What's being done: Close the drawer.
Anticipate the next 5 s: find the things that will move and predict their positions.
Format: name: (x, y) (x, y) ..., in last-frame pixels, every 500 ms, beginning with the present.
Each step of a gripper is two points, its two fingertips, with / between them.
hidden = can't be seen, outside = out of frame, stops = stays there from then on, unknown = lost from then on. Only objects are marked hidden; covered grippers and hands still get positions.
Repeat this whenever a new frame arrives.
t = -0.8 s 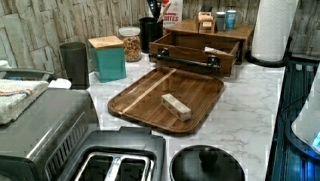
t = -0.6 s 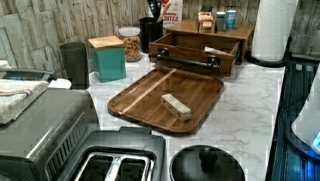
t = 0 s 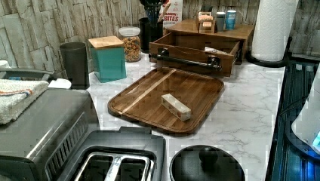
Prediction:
wooden drawer with black handle: (194, 54) (194, 54) (194, 54) (194, 54) (194, 54) (196, 52) (198, 50) (202, 46) (206, 42) stops
black robot gripper: (153, 27)/(155, 26) (159, 47)/(161, 46) (170, 67)/(173, 66) (170, 74)/(172, 73) (178, 77)/(179, 75) (180, 74)/(182, 72) (182, 71)/(185, 70) (187, 63)/(189, 61) (193, 56)/(194, 54) stops

